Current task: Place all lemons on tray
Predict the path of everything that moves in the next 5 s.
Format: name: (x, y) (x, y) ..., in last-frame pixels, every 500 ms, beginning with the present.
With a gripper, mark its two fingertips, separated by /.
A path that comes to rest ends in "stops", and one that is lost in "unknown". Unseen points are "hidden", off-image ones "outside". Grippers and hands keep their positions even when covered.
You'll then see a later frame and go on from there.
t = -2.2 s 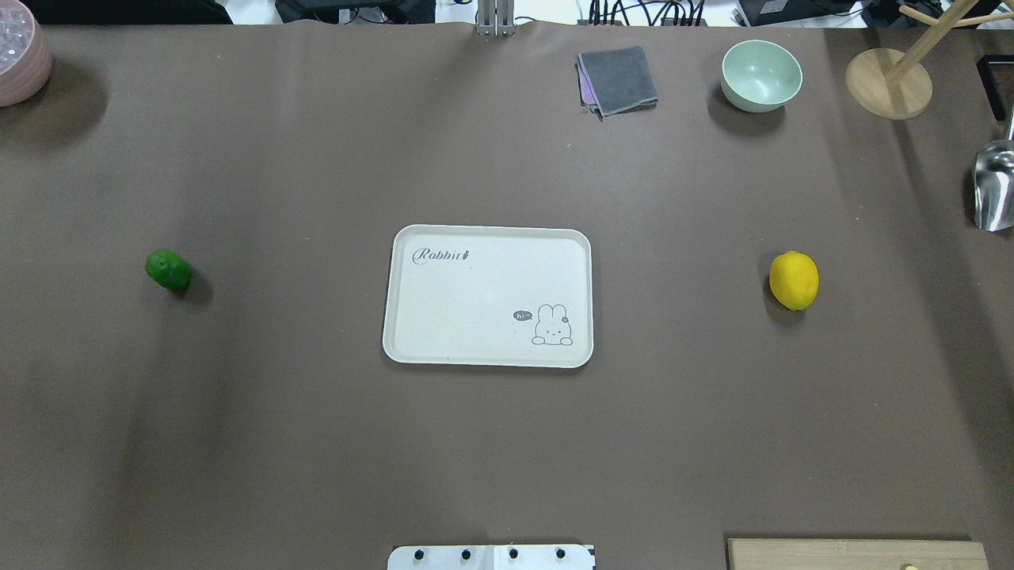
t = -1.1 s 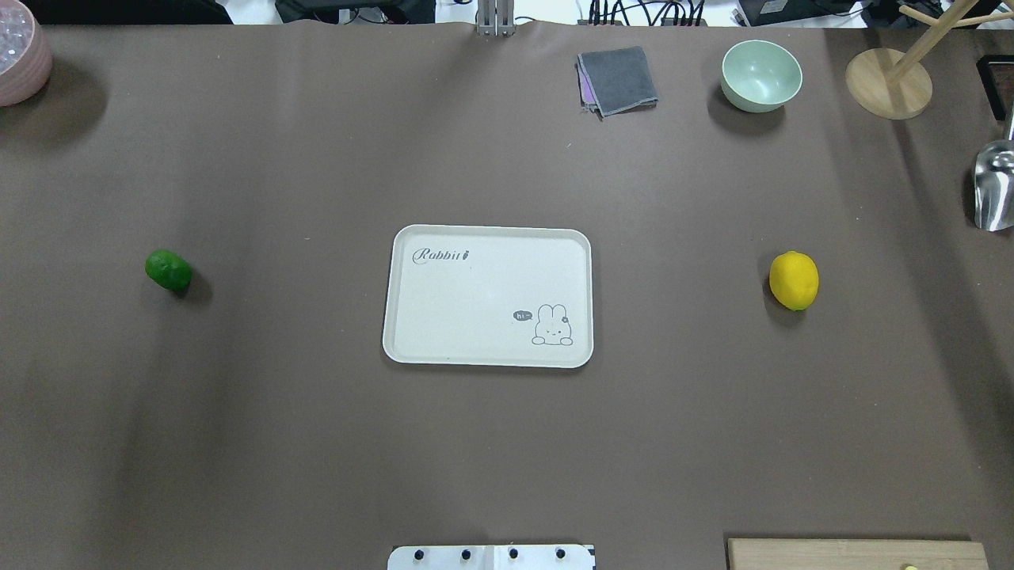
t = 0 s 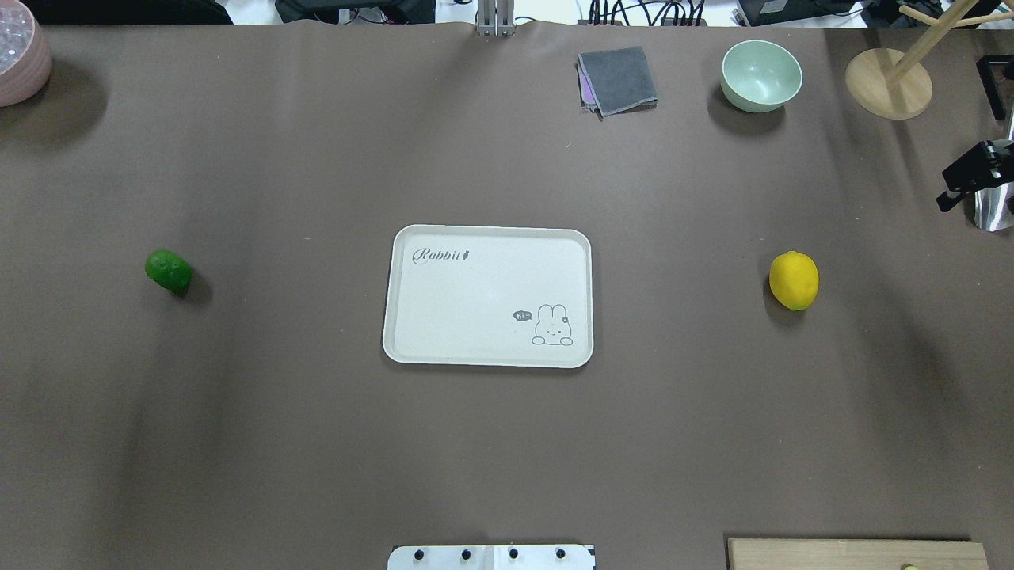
yellow lemon: (794, 280) (794, 280) (794, 280) (794, 280) (794, 280) (794, 280) (794, 280) (795, 280) (795, 280) (762, 248) (692, 239)
robot's left gripper: outside outside outside outside outside (45, 215)/(106, 217) (114, 228)/(170, 225) (142, 250)/(198, 246) (138, 261)/(194, 257) (135, 265)/(191, 261) (134, 268)/(188, 264)
robot's right gripper: (943, 207)/(1008, 209) (869, 217)/(932, 220) (803, 238)/(863, 240) (777, 263)/(834, 262) (780, 269)/(835, 265) (782, 268)/(837, 264) (776, 267)/(830, 263) (768, 270)/(821, 265) (774, 272)/(810, 269) (751, 240)/(788, 240) (671, 218)/(708, 224)

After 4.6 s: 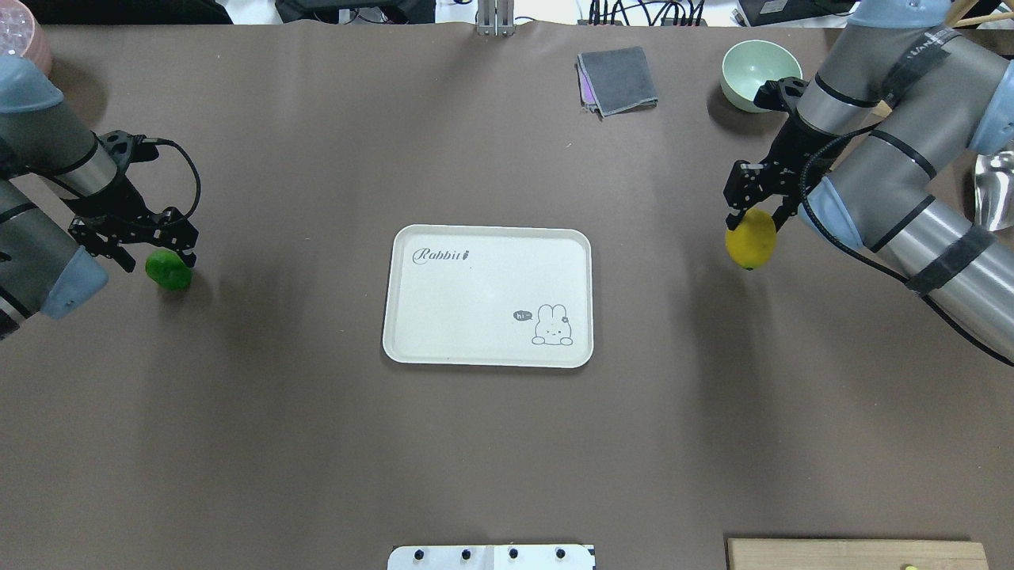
yellow lemon: (751, 238) (671, 239) (606, 250) (577, 270) (572, 274) stops
green lemon: (168, 269) (168, 269) (171, 256) (202, 234) (298, 249) (374, 264) (426, 277) (441, 288) stops
robot's left gripper: (134, 265)/(190, 262) (136, 268)/(188, 264) (147, 258)/(183, 252) (184, 221)/(219, 216) (288, 237)/(322, 239) (371, 262)/(404, 269) (412, 271)/(444, 279) (404, 271)/(450, 282) (328, 224)/(379, 231) (198, 172)/(257, 178) (30, 168)/(100, 181)
robot's right gripper: (733, 229)/(769, 231) (649, 219)/(686, 225) (582, 238)/(619, 240) (556, 263)/(592, 262) (551, 265)/(587, 264) (553, 266)/(589, 266) (545, 255)/(597, 255) (578, 203)/(632, 209) (670, 198)/(722, 204) (774, 239)/(822, 235) (914, 251)/(965, 238)

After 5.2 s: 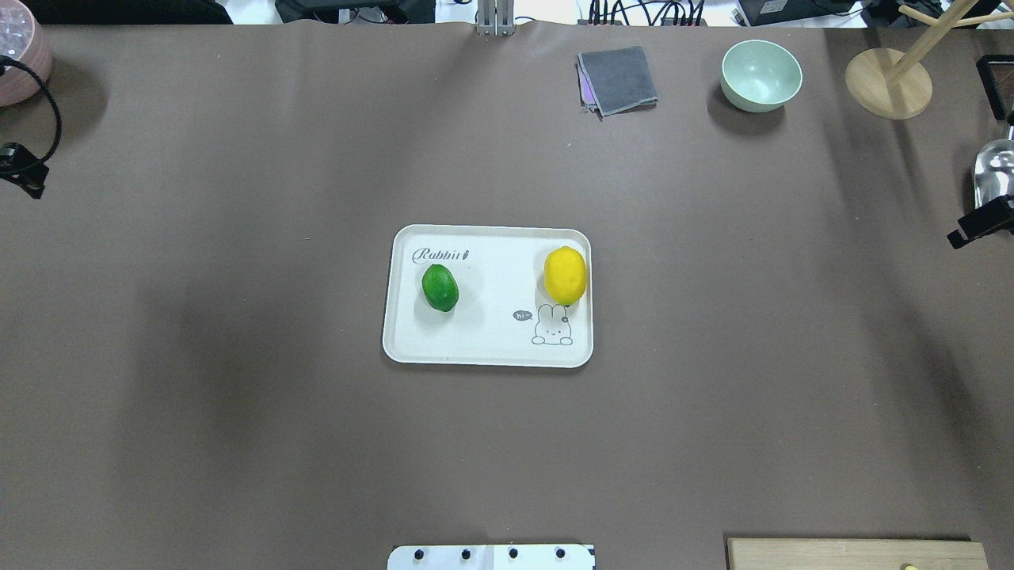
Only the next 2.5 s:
robot's left gripper: outside/(38, 192) outside outside outside stops
robot's right gripper: (953, 243)/(1008, 230) outside outside outside outside outside

